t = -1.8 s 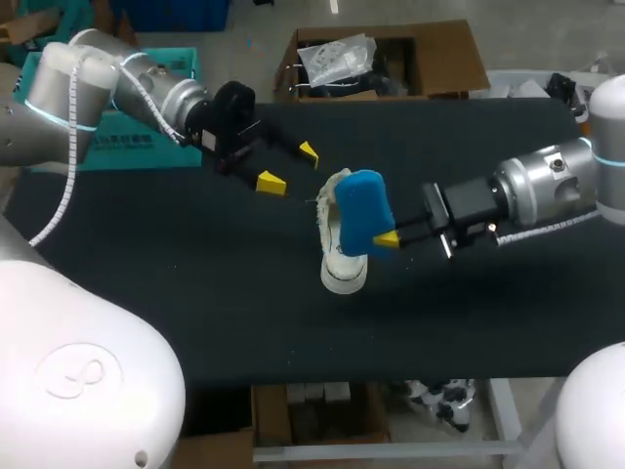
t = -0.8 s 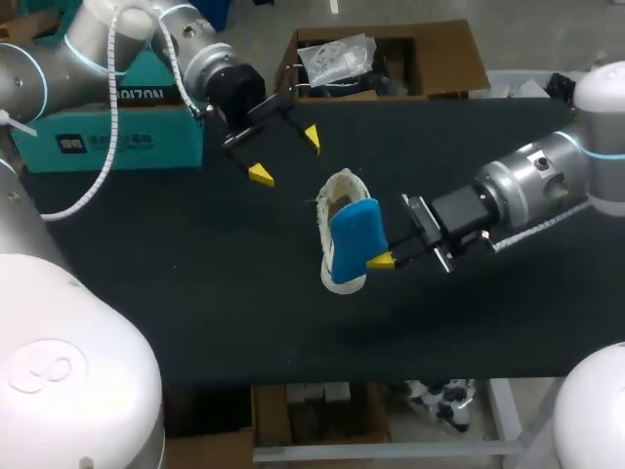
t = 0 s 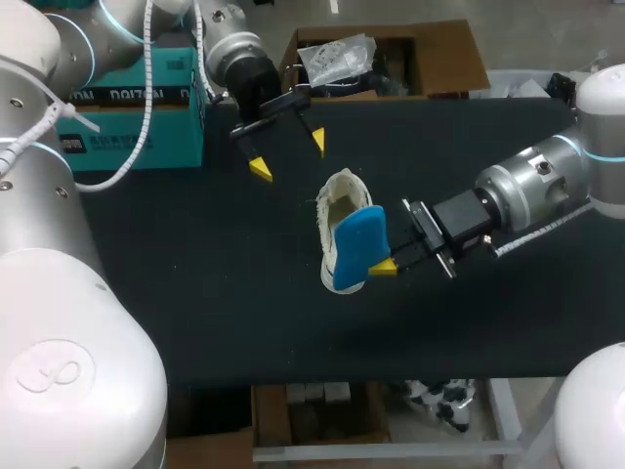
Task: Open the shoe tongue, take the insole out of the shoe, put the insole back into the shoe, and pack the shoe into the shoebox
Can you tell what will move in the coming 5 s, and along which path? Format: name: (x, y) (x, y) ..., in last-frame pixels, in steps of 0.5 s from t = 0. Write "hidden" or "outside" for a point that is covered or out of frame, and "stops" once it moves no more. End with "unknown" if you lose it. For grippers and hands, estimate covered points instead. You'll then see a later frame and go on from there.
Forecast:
insole with blue underside: (360, 247) (360, 247) (359, 244) (352, 232) (349, 223) (346, 214) (336, 214) stops
robot's left gripper: (295, 156) (295, 155) (295, 155) (291, 156) (284, 179) (286, 183) (299, 205) (308, 215) (319, 218) (321, 217) (319, 222)
robot's right gripper: (376, 268) (376, 268) (376, 268) (368, 252) (365, 236) (360, 238) (352, 242) (348, 241) (347, 238) stops

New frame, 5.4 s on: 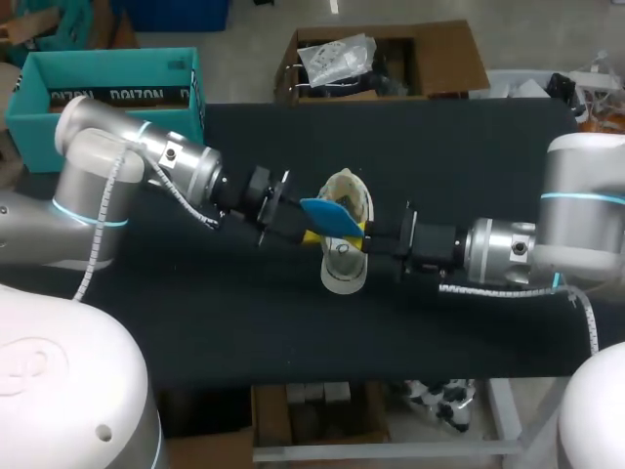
insole with blue underside: (333, 219) (336, 221) (337, 223) (337, 226) (338, 226) (339, 225) (340, 226) (342, 226) (344, 227) stops
robot's left gripper: (321, 223) (326, 224) (328, 223) (331, 221) (327, 219) (331, 218) stops

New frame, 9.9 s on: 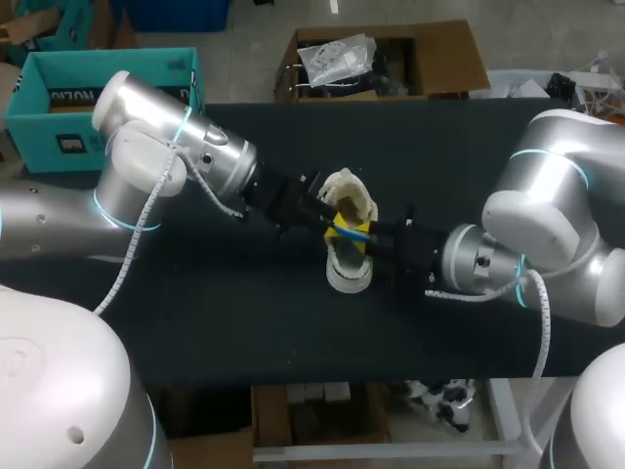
robot's left gripper: (340, 226) (340, 227) (339, 227) (340, 224) (316, 210) (292, 205) (279, 204) (265, 202) (253, 197) (251, 195) (255, 189)
robot's right gripper: (362, 239) (365, 242) (361, 243) (362, 242) (369, 252) (363, 257) (357, 246) (343, 252) (343, 257) (347, 256) (357, 230)

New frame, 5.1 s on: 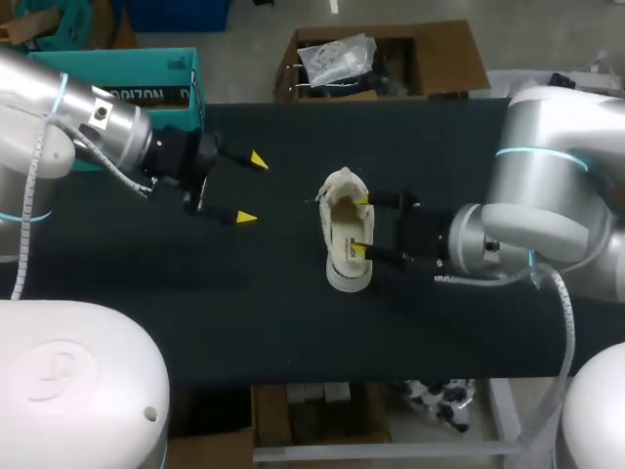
insole with blue underside: (348, 234) (348, 234) (348, 234) (348, 234) (348, 234) (348, 234) (348, 234) (347, 233) (343, 226) (336, 209) (329, 193)
white canvas shoe: (348, 230) (348, 230) (348, 230) (348, 230) (348, 230) (348, 230) (348, 230) (347, 230) (343, 223) (337, 206) (331, 189)
robot's left gripper: (254, 188) (253, 182) (269, 190) (278, 187) (313, 203) (320, 213) (327, 218) (325, 218) (321, 213) (317, 195) (311, 171)
robot's right gripper: (360, 227) (377, 219) (420, 209) (444, 204) (463, 200) (471, 192) (472, 186) (477, 188) (480, 189) (500, 183) (519, 188)

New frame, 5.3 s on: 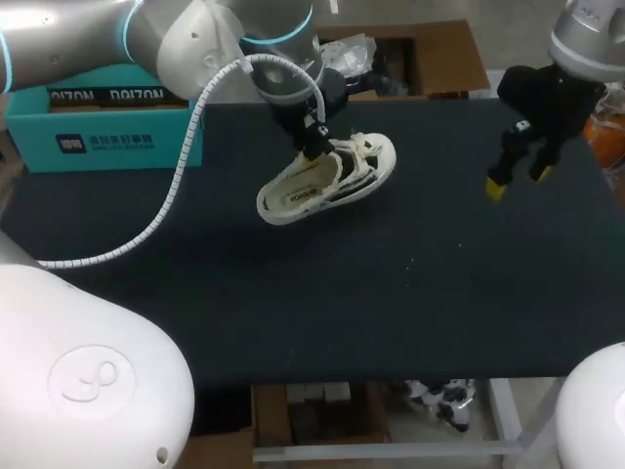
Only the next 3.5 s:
insole with blue underside: (325, 183) (311, 163) (292, 149) (219, 103) (146, 56) (125, 81) (118, 102) (121, 112)
white canvas shoe: (327, 179) (313, 159) (294, 145) (222, 97) (149, 49) (126, 75) (118, 95) (121, 105)
robot's left gripper: (311, 153) (298, 130) (278, 111) (220, 53) (138, 16) (101, 38) (100, 71) (109, 86)
robot's right gripper: (518, 180) (546, 184) (562, 181) (566, 186) stops

